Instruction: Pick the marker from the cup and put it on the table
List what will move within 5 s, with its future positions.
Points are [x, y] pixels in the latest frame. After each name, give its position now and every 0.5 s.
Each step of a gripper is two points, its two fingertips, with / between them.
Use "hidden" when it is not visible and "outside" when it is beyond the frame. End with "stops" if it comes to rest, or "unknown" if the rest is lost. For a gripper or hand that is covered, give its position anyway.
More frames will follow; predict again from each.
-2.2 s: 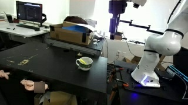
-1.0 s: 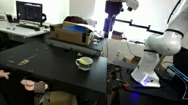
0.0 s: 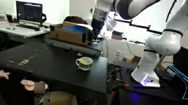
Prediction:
gripper: [94, 40]/[89, 45] [94, 45]/[89, 50] [94, 45]/[90, 50] [93, 47]/[89, 53] [91, 51]/[87, 57] [92, 54]/[88, 60] [91, 54]/[87, 60] [89, 53]/[86, 59] [86, 51]/[83, 57] [86, 53]/[83, 59] [84, 52]/[81, 58]

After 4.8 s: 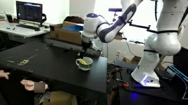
gripper: [85, 52]/[82, 58] [84, 52]/[81, 58] [85, 54]/[82, 60] [85, 54]/[83, 59] [85, 56]/[83, 60] [85, 60]/[83, 64] [85, 62]/[84, 65] stops

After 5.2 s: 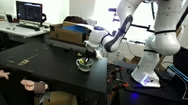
yellow marker: [85, 64] [85, 64] [85, 60] [85, 57] [87, 55] [92, 56] [92, 53] [93, 52] [94, 57] [93, 60] [93, 61]
gripper: [86, 64]/[85, 65] [85, 64]/[85, 65] [84, 60]/[84, 62] [84, 56]/[84, 57] [88, 55]/[87, 56] [92, 56]/[92, 57] [93, 54]/[92, 54] [93, 51]/[92, 51] [96, 56]/[95, 56] [96, 55]/[91, 57] [95, 52]/[88, 55]

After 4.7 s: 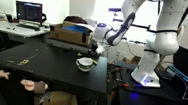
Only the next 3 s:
gripper: [96, 54]/[90, 57] [94, 51]/[87, 54] [91, 47]/[85, 50] [90, 47]/[85, 50] [89, 49]/[86, 53] stops

